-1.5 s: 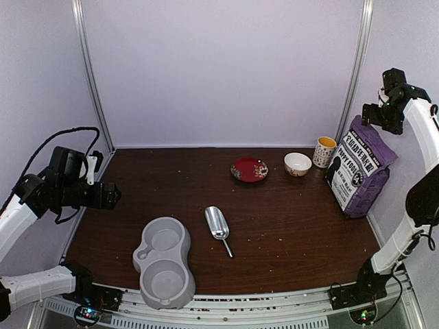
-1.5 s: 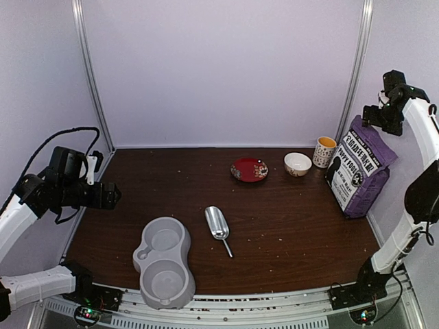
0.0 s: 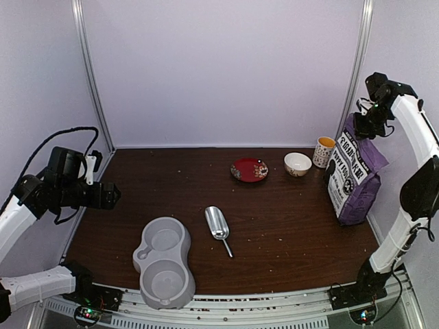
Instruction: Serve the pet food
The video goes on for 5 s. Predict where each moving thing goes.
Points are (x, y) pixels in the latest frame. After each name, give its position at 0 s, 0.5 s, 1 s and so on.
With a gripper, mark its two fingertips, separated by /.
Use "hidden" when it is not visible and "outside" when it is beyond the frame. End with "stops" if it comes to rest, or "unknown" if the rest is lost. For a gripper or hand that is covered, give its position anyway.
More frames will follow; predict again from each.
purple puppy food bag: (354, 172) (342, 178) (338, 186) (335, 193) (335, 195) (338, 197) (339, 201) (339, 204) (340, 206) (337, 208) (329, 210)
grey double pet bowl: (164, 263) (164, 263) (164, 263) (164, 263) (164, 263) (163, 259) (155, 239) (143, 220) (146, 227) stops
robot's left gripper: (94, 192)/(120, 194) (95, 192)/(120, 194) (97, 192)/(121, 195) (121, 204)/(139, 208) (132, 231)/(147, 233) (143, 234)/(150, 235) (144, 216)/(149, 217) (131, 192)/(135, 193) (131, 199)/(142, 202) (119, 179)/(142, 182) (106, 169)/(131, 170)
robot's right gripper: (357, 137)/(357, 137) (349, 140)/(349, 140) (343, 148)/(344, 148) (340, 155)/(340, 155) (341, 158)/(341, 158) (344, 161)/(344, 161) (345, 164)/(345, 164) (344, 169)/(344, 169) (346, 172)/(346, 172) (345, 175)/(345, 175) (335, 175)/(335, 175)

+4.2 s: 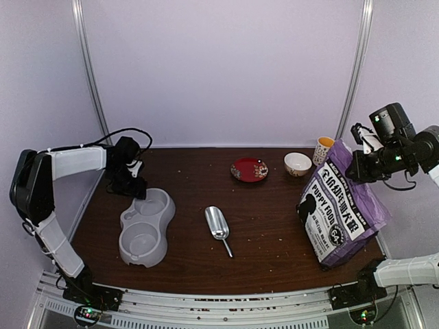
purple puppy food bag: (341, 206) (334, 209) (321, 210) (304, 211) (299, 212) (297, 213) stops
robot's left gripper: (128, 194)/(145, 198) (113, 173)/(137, 175) (104, 167)/(128, 167) (116, 167)/(137, 166) (131, 163)/(148, 164) (166, 158)/(181, 159) (226, 157)/(242, 157) (242, 153)/(258, 150) (243, 154)/(259, 150) (245, 156)/(261, 152) (249, 159)/(265, 156)
robot's right gripper: (347, 173)/(347, 173) (342, 175)/(343, 175) (324, 176)/(325, 176) (303, 177)/(304, 177) (292, 144)/(308, 149) (304, 128)/(321, 133) (310, 159)/(316, 161) (307, 167)/(312, 167) (310, 165)/(315, 167) (309, 170)/(313, 172) (308, 172)/(312, 173)

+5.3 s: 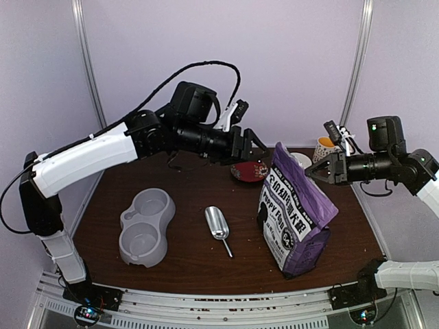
purple puppy food bag: (295, 213) (293, 214) (291, 215) (290, 214) (291, 214) (292, 215) (292, 215) (292, 219) (292, 222) (275, 222) (262, 223)
metal scoop: (218, 227) (218, 227) (218, 227) (218, 227) (218, 227) (218, 227) (218, 227) (218, 227) (218, 227) (216, 228) (201, 235)
robot's left gripper: (253, 157)/(269, 154) (270, 163)/(284, 160) (279, 168)/(293, 166) (282, 173)/(292, 171) (286, 173)/(289, 173) (289, 173)/(289, 173) (290, 172)/(290, 172) (302, 173)/(302, 173) (304, 182)/(304, 182) (253, 172)/(253, 172) (233, 169)/(233, 169)
robot's right gripper: (305, 173)/(308, 174) (300, 175)/(304, 176) (293, 178)/(297, 178) (290, 179)/(293, 179) (293, 176)/(294, 176) (301, 171)/(301, 171) (299, 172)/(306, 173) (315, 172)/(324, 173) (326, 180)/(336, 180) (335, 170)/(349, 173) (330, 168)/(344, 173)

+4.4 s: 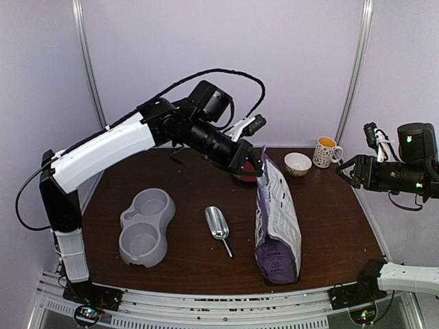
purple puppy food bag: (277, 222) (264, 223) (251, 223) stops
metal scoop: (218, 227) (203, 234) (187, 240) (184, 242) stops
robot's left gripper: (260, 173)/(260, 173) (232, 169)/(232, 169) (254, 174)/(254, 174) (253, 164)/(260, 166) (243, 162)/(252, 165) (249, 174)/(257, 176) (253, 176)/(256, 176) (251, 178)/(252, 178) (255, 178)/(255, 178) stops
robot's right gripper: (335, 171)/(349, 173) (331, 167)/(345, 172) (327, 169)/(341, 173) (323, 166)/(337, 170) (319, 167)/(332, 172) (317, 167)/(330, 172) (315, 168)/(328, 173) (308, 165)/(319, 170) (296, 161)/(306, 167) (275, 165)/(286, 170) (269, 164)/(280, 169)

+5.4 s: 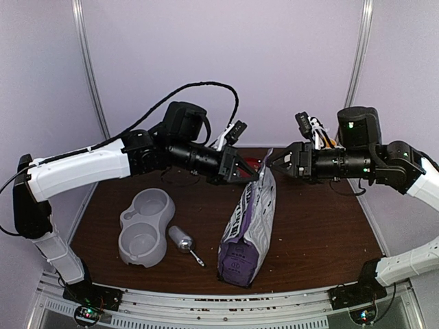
robot's right gripper: (267, 164)/(278, 169) (256, 170)/(269, 173) (248, 177)/(261, 179) (244, 181)/(258, 182) (240, 183)/(254, 183) (248, 183)/(258, 183) (250, 184)/(254, 184) (254, 184)/(254, 184) (257, 185)/(257, 185) stops

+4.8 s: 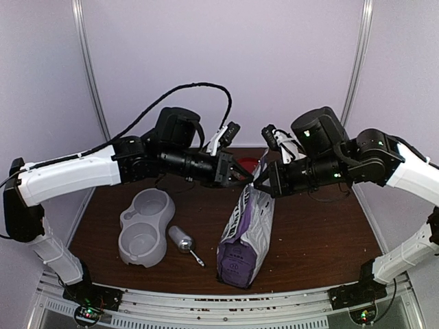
robot's left gripper: (250, 179)/(251, 179) (243, 182)/(243, 182) (247, 180)/(247, 180) (248, 180)/(248, 180) (248, 180)/(248, 180) (248, 180)/(248, 180) (247, 180)/(247, 180) (245, 181)/(245, 181) (241, 174)/(248, 176) (243, 164)/(257, 170) (250, 172)/(259, 176)
robot's right gripper: (258, 185)/(258, 185) (271, 191)/(271, 191) (265, 177)/(278, 175) (259, 167)/(283, 165) (255, 167)/(281, 164) (256, 172)/(269, 170) (263, 171)/(263, 171) (274, 174)/(274, 174) (271, 174)/(273, 173) (265, 172)/(282, 169) (264, 170)/(282, 167)

